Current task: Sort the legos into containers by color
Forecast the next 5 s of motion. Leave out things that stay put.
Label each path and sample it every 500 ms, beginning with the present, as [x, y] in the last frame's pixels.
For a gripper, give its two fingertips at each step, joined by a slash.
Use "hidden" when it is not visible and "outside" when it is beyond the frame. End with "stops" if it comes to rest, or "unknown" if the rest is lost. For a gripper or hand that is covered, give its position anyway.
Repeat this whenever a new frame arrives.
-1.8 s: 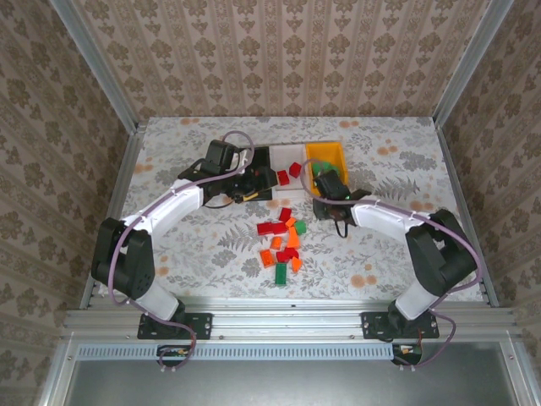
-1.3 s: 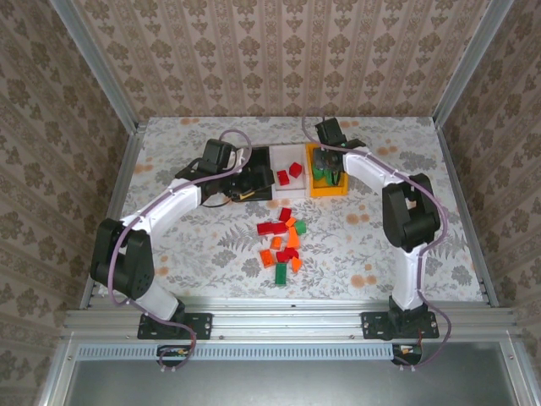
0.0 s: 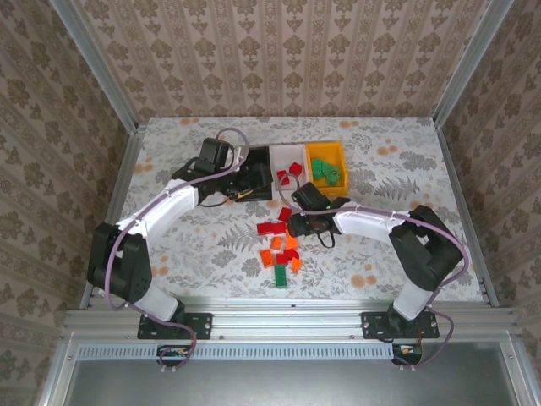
robot's left gripper: [252, 189]/[272, 180] [252, 189]/[272, 180] [253, 189]/[272, 180] [260, 194]/[279, 185] [270, 204]/[291, 198] [260, 196]/[281, 188] [236, 184]/[257, 174] [236, 184]/[257, 174] [235, 184]/[256, 174] [209, 175]/[229, 161] [211, 174]/[230, 160]
robot's right gripper: [294, 227]/[308, 223] [309, 226]/[323, 223] [311, 228]/[321, 226] [323, 163]/[331, 163] [322, 158]/[333, 157] [322, 162]/[339, 161] [286, 232]/[301, 227] [289, 241]/[299, 237] [291, 225]/[301, 222] [251, 177]/[260, 174] [249, 174]/[262, 169]

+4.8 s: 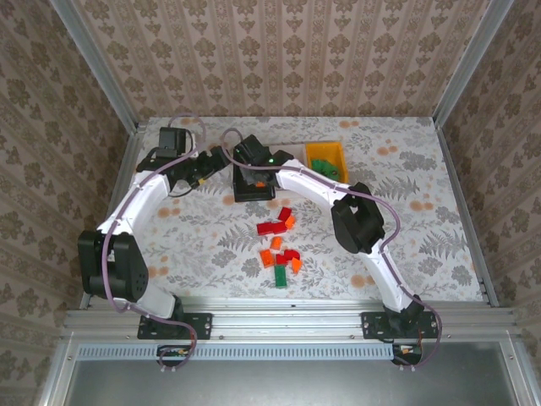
red rectangular lego: [265, 228] [265, 228] [265, 228] hidden hidden hidden hidden hidden [282, 172] stops
robot's left gripper: [210, 175]/[229, 161] [221, 176]/[240, 163] [229, 179]/[249, 167] [226, 178]/[245, 166] [226, 178]/[245, 166] [226, 178]/[246, 165] [223, 173]/[242, 160] [245, 184]/[264, 173] stops
robot's right gripper: [249, 173]/[261, 168] [267, 185]/[279, 180] [263, 240]/[281, 231] [252, 234]/[271, 225] [250, 231]/[265, 224] [252, 230]/[263, 224] [275, 178]/[288, 175] [278, 166]/[295, 163] [271, 190]/[288, 185] [275, 210]/[292, 206] [278, 209]/[294, 208]

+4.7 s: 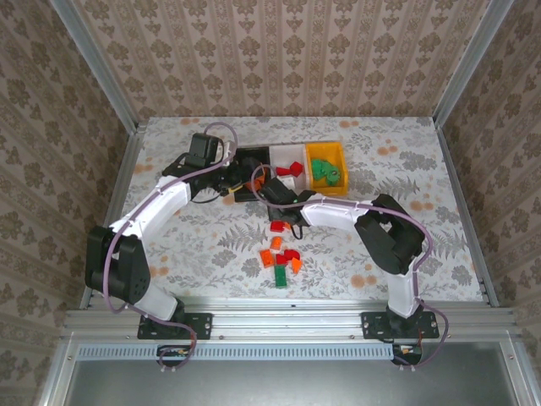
robot's left gripper: [242, 185]/[262, 174] [242, 185]/[262, 174] [242, 184]/[261, 174] [240, 183]/[259, 172] [226, 174]/[245, 162] [233, 177]/[252, 165] [232, 178]/[252, 166] [228, 174]/[248, 163] stops
robot's right gripper: [277, 208]/[294, 206] [277, 210]/[291, 209] [277, 210]/[285, 210] [274, 195]/[282, 193] [290, 162]/[298, 161] [285, 166]/[300, 163] [268, 225]/[281, 217] [270, 228]/[284, 217] [276, 222]/[289, 212] [284, 216]/[295, 210] [292, 212]/[299, 209]

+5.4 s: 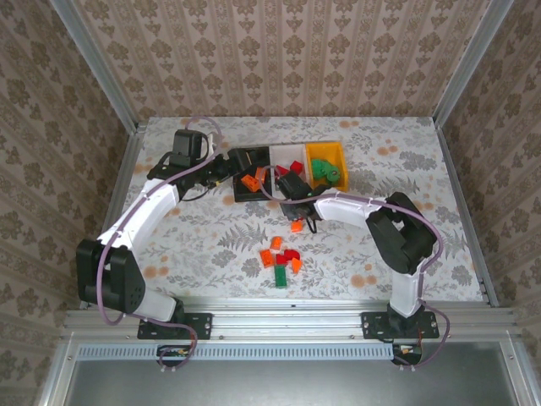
small orange lego: [276, 243] [276, 243] [276, 243] [276, 243] [276, 243] hidden hidden hidden hidden [252, 171] [252, 167]
robot's left gripper: [228, 174]/[248, 163] [231, 176]/[251, 165] [234, 178]/[254, 167] [253, 191]/[276, 187] [269, 228]/[291, 234] [267, 241]/[283, 246] [273, 242]/[281, 245] [273, 212]/[280, 215] [249, 160]/[257, 160] [249, 168]/[266, 169] [276, 200]/[294, 212]
robot's right gripper: [291, 207]/[298, 204] [286, 162]/[294, 159] [286, 162]/[300, 157] [311, 177]/[326, 175] [330, 208]/[346, 208] [332, 206]/[346, 206] [332, 206]/[346, 206] [329, 206]/[342, 206] [328, 207]/[341, 207] [327, 207]/[341, 207] [333, 206]/[349, 207]

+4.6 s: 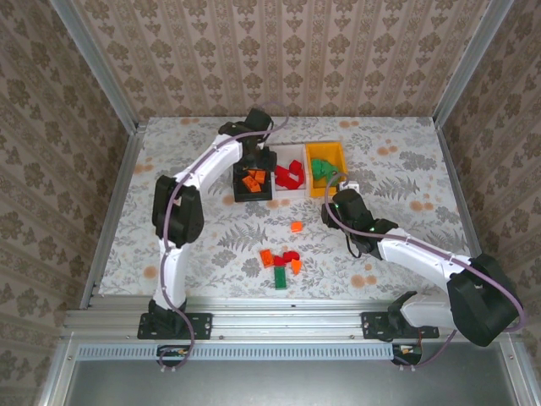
small orange lego: [296, 226] [296, 226] hidden hidden hidden hidden hidden hidden [260, 222] [243, 256] hidden
robot's left gripper: [249, 166]/[270, 168] [277, 219]/[293, 232] [294, 221]/[305, 235] [294, 218]/[304, 232] [290, 209]/[310, 226] [291, 217]/[308, 226] [293, 219]/[303, 223] [289, 208]/[299, 212] [242, 165]/[253, 166] [237, 187]/[259, 192] [220, 267]/[241, 272]
robot's right gripper: [327, 207]/[341, 207] [334, 204]/[352, 206] [342, 203]/[361, 208] [341, 204]/[360, 208] [341, 205]/[359, 209] [341, 204]/[360, 208] [341, 205]/[359, 209] [341, 205]/[359, 209] [327, 210]/[344, 212] [321, 212]/[339, 213] [320, 212]/[337, 212]

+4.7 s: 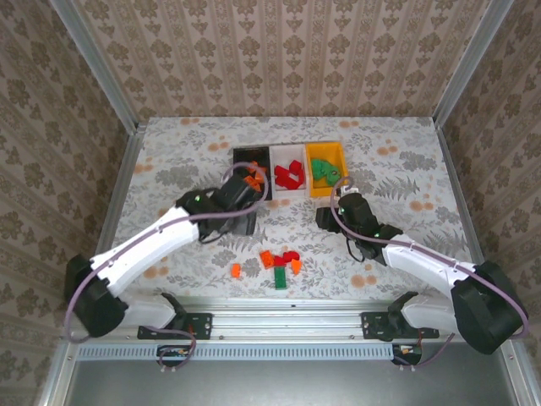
small orange lego: [236, 270] hidden hidden hidden hidden hidden hidden [264, 184] stops
orange rectangular lego: [266, 258] [266, 258] [266, 258] [266, 258] [266, 258] [267, 258] [267, 259] [266, 261] [260, 269] stops
robot's left gripper: [223, 218]/[248, 222] [223, 270]/[244, 274] [231, 273]/[241, 275] [241, 250]/[246, 251] [256, 163]/[260, 163] [245, 163]/[267, 168] [248, 237]/[270, 236] [260, 253]/[276, 247] [250, 253]/[267, 247] [249, 266]/[268, 268] [253, 269]/[261, 270]

